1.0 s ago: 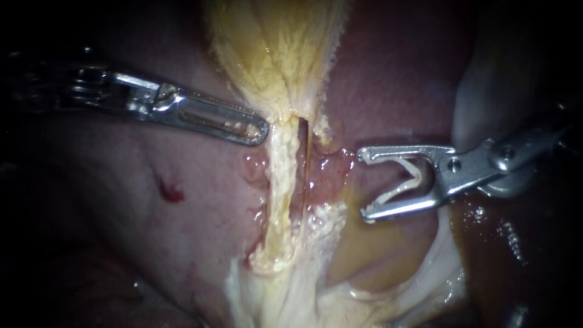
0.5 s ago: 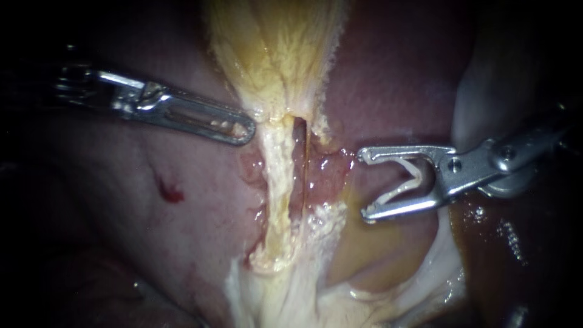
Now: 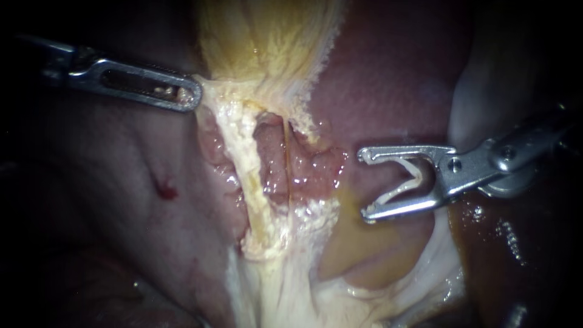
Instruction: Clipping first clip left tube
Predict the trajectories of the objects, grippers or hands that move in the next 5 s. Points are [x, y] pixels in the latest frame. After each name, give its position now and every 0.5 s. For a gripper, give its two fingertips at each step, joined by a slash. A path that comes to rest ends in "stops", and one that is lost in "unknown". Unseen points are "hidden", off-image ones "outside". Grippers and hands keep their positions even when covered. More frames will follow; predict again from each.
white surgical clip: [394, 181] [353, 191] [312, 200] [304, 196] [289, 207] [277, 219] [266, 231] [255, 242] [262, 250] [266, 258] [266, 258]
thick pale duct: [249, 178] [252, 179] [254, 180] [255, 180] [255, 181] [253, 182] [250, 184] [247, 185] [251, 188] [254, 192] [254, 192]
left gripper: [200, 94]/[199, 97] [204, 97]/[203, 101] [209, 100]/[208, 104] [210, 102]/[210, 106] [213, 103]/[213, 106] [216, 104]/[215, 107] stops
right gripper: [359, 155]/[363, 216] [320, 167]/[321, 225] [280, 180]/[279, 235] [278, 177]/[274, 227] [263, 190]/[261, 238] [248, 201]/[249, 250] [232, 213]/[238, 262] [217, 224]/[227, 275] [223, 231]/[234, 284] [228, 239]/[238, 293] [227, 239]/[238, 295]

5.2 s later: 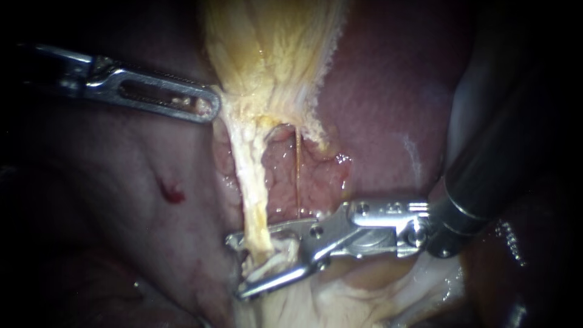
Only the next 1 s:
white surgical clip: [266, 259] [262, 249] [260, 242]
right gripper: [227, 240]/[238, 295] [223, 239]/[228, 267] [221, 239]/[222, 251]

